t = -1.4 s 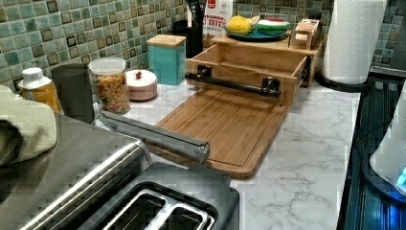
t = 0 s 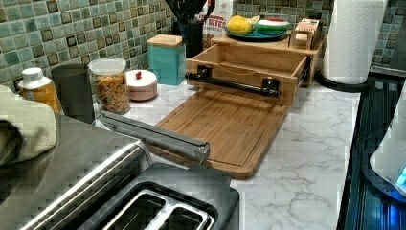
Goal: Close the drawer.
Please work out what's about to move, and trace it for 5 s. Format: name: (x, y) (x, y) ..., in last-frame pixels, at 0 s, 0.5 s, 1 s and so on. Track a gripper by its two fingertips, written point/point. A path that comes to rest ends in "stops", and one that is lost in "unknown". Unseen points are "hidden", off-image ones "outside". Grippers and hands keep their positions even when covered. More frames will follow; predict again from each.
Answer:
wooden drawer with black handle: (249, 71) (249, 71) (249, 71) (249, 71) (250, 70) (252, 69) (255, 66) (263, 60) (266, 57) stops
black robot gripper: (192, 55)/(195, 53) (203, 73)/(206, 71) (208, 84)/(211, 82) (216, 96)/(219, 95) (219, 94)/(222, 92) (220, 88)/(223, 86) (225, 82)/(228, 80) (238, 71)/(241, 70) (243, 67)/(246, 65) stops

